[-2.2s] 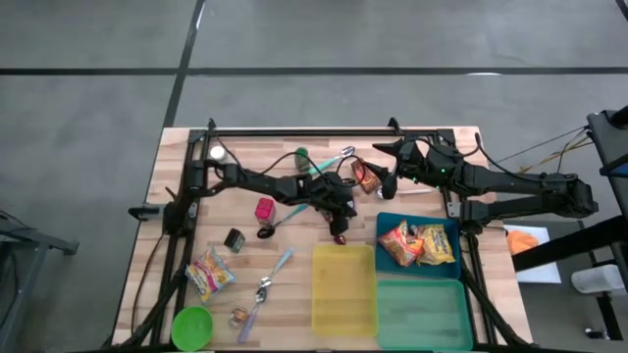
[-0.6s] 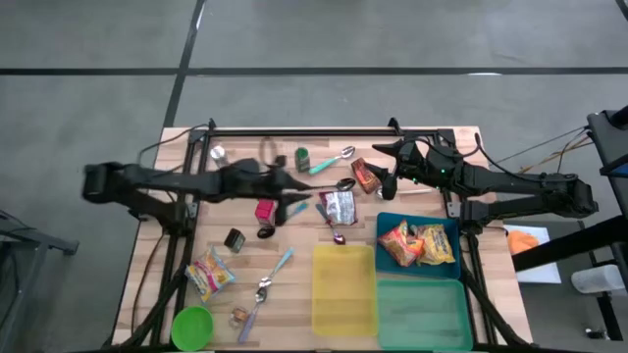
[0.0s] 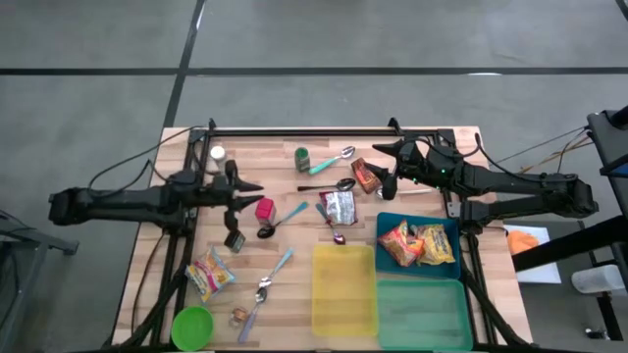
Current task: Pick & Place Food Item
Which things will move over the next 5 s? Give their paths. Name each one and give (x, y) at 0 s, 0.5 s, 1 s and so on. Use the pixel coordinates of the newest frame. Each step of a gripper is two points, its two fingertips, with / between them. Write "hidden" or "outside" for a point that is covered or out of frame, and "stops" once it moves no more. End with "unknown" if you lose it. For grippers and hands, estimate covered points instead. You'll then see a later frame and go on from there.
robot's left gripper: (263, 189)/(264, 197) (260, 189)/(260, 197) (260, 189)/(260, 197) (261, 194)/(261, 202) (258, 203)/(258, 211) (255, 207)/(255, 214) stops
robot's right gripper: (364, 163)/(371, 147) (364, 163)/(371, 147) (364, 163)/(371, 147) (364, 163)/(371, 147) (364, 161)/(371, 146) (359, 190)/(364, 177) (358, 208)/(365, 197) (356, 217)/(364, 204) (352, 221)/(360, 207) (352, 223)/(359, 210) (351, 222)/(357, 212)

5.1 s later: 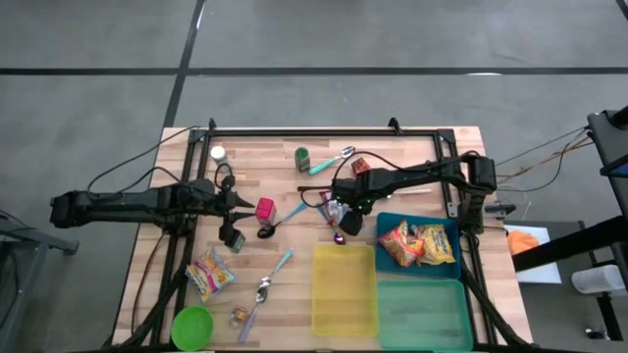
robot's right gripper: (352, 220)/(356, 212) (355, 213)/(355, 213) (361, 213)/(361, 213) (365, 214)/(365, 213) (365, 214)/(365, 214) (364, 214)/(364, 213) (362, 218)/(368, 208) (352, 214)/(360, 204) (346, 218)/(360, 204) (340, 217)/(356, 203) (340, 220)/(357, 208)

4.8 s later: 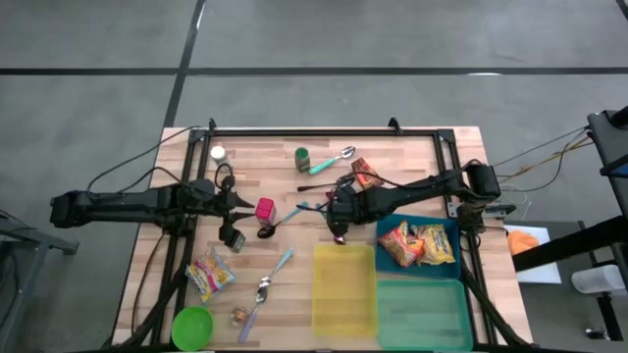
red and silver snack packet: (345, 209) (345, 209) (345, 209) (345, 209) (345, 209) (345, 209) (345, 208) (346, 204) (365, 205) (388, 225) (404, 236)
robot's right gripper: (340, 216)/(357, 204) (342, 221)/(360, 210) (344, 221)/(361, 210) (346, 221)/(360, 211) (348, 219)/(357, 212) (349, 216)/(353, 212) (349, 215)/(353, 212) (348, 209)/(352, 205) (373, 212)/(376, 208) (406, 237)/(409, 232) (425, 242)/(427, 237)

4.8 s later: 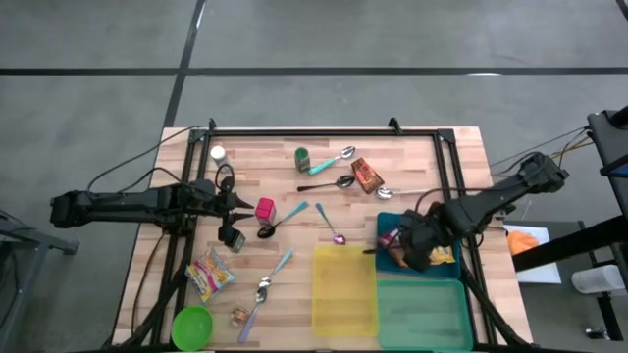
robot's right gripper: (418, 245)/(420, 240) (423, 240)/(425, 235) (418, 239)/(422, 232) (412, 242)/(422, 227) (404, 239)/(413, 222) (374, 219)/(378, 197) (370, 190)/(373, 169) (384, 188)/(388, 168) stops

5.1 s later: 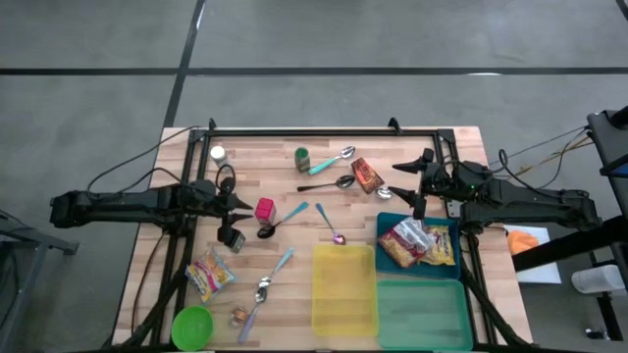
robot's left gripper: (253, 210)/(253, 217) (257, 205)/(259, 210) (254, 209)/(254, 215) (247, 217)/(250, 222) (244, 244)/(250, 246) (232, 272)/(246, 265) (233, 289)/(246, 275) (226, 288)/(240, 274) (220, 281)/(233, 267) (224, 280)/(236, 266) (226, 281)/(238, 267)

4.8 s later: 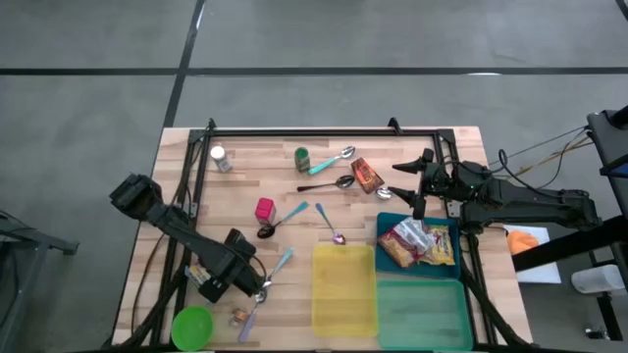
multicoloured snack bag: (209, 274) (209, 274) (209, 274) hidden hidden hidden (269, 243) (293, 221) (305, 207) (323, 203) (342, 204)
pink box: (265, 211) (265, 211) (265, 211) (265, 211) (265, 211) (265, 209) (266, 207) (269, 198) stops
small jar with black lid: (234, 240) (234, 240) (234, 240) (238, 236) (242, 232) (247, 226) (253, 220) (259, 214) hidden hidden (261, 212)
dark spoon with blue handle: (282, 221) (282, 221) (282, 221) (282, 220) (282, 220) (287, 218) (293, 215) (300, 209) (302, 207) (302, 207) hidden
robot's left gripper: (225, 280)/(236, 266) (225, 282)/(237, 268) (228, 279)/(233, 274) (231, 276)/(231, 276) (248, 257)/(248, 256) (263, 242)/(263, 242) (283, 227)/(283, 227) (300, 202)/(300, 202) (314, 193)/(314, 193) (332, 192)/(332, 192) (358, 198)/(358, 198)

